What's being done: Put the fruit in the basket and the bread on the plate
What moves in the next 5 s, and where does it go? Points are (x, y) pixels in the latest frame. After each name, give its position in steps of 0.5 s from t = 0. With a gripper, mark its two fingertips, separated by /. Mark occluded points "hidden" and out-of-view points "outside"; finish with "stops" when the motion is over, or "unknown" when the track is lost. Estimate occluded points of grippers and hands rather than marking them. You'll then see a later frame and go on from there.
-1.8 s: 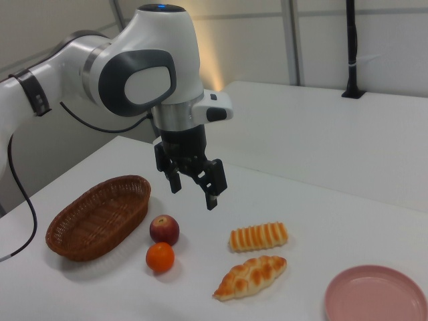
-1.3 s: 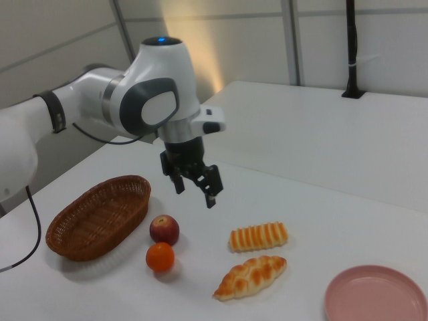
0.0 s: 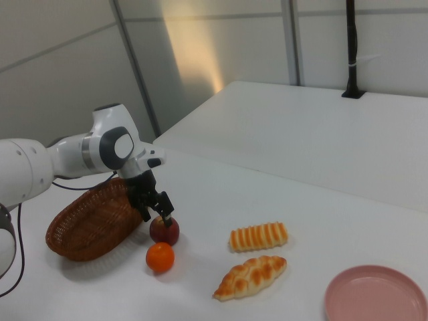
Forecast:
red apple: (165, 230) (165, 228) (166, 225) (146, 203) (111, 203) (75, 221) (73, 222) (72, 223) (74, 224) (75, 224) hidden
gripper: (170, 226)/(150, 221) (174, 234)/(155, 229) (176, 232)/(158, 227) (171, 200)/(154, 193) (105, 198)/(88, 194) (80, 205)/(62, 201) (122, 194)/(110, 184) (198, 212)/(194, 195) (246, 234)/(246, 211) (256, 251)/(255, 227) (259, 251)/(256, 233)

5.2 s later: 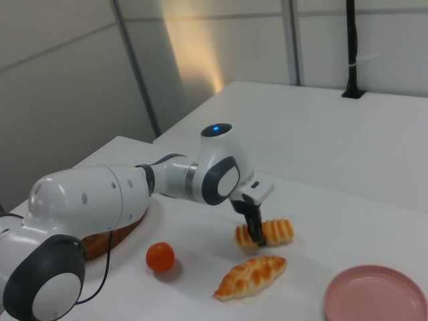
orange: (160, 257) hidden hidden hidden hidden (160, 257) (160, 257) (160, 257) (160, 257) (162, 257) (159, 245)
striped rectangular bread: (264, 233) (308, 257) (352, 280) (370, 291) stops
gripper: (264, 245)/(262, 231) (323, 251)/(323, 242) (365, 296)/(366, 287) (366, 305)/(367, 278) (361, 301)/(358, 265) (271, 242)/(261, 217) (207, 250)/(194, 234) (175, 247)/(160, 233) (161, 261)/(145, 250) (171, 264)/(157, 255) (178, 248)/(165, 238)

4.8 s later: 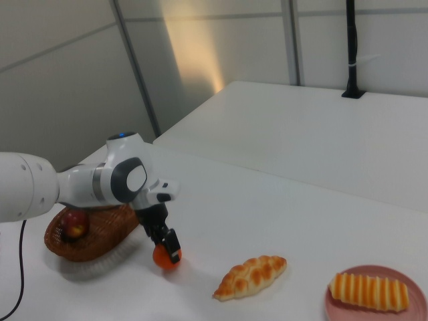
orange: (167, 255) (143, 226) (124, 215) (109, 218) (106, 221) (110, 225) (111, 225) hidden hidden hidden hidden
pointed braided bread: (251, 277) (251, 277) (251, 277) (251, 277) (251, 277) (251, 277) (251, 277) (251, 277) (270, 283) (303, 293) (336, 303)
gripper: (176, 262)/(163, 252) (162, 225)/(149, 215) (124, 216)/(112, 207) (101, 225)/(88, 216) (111, 212)/(99, 201) (192, 220)/(187, 202) (237, 257)/(231, 234) (261, 277)/(247, 254) (265, 288)/(250, 269) (282, 282)/(276, 272) (330, 289)/(326, 276)

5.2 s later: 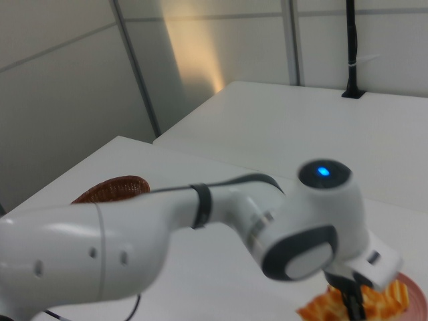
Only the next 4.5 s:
striped rectangular bread: (369, 292) (376, 289) (379, 287) stops
pointed braided bread: (350, 307) (362, 309) (366, 310) stops
pink plate: (377, 303) (382, 300) (384, 299) stops
gripper: (358, 320)/(355, 306) outside/(367, 312) outside/(372, 301) outside/(372, 287) (300, 267)/(287, 237) (231, 227)/(211, 209) (198, 212)/(176, 198) (195, 201)/(171, 187) (198, 204)/(175, 189) unknown

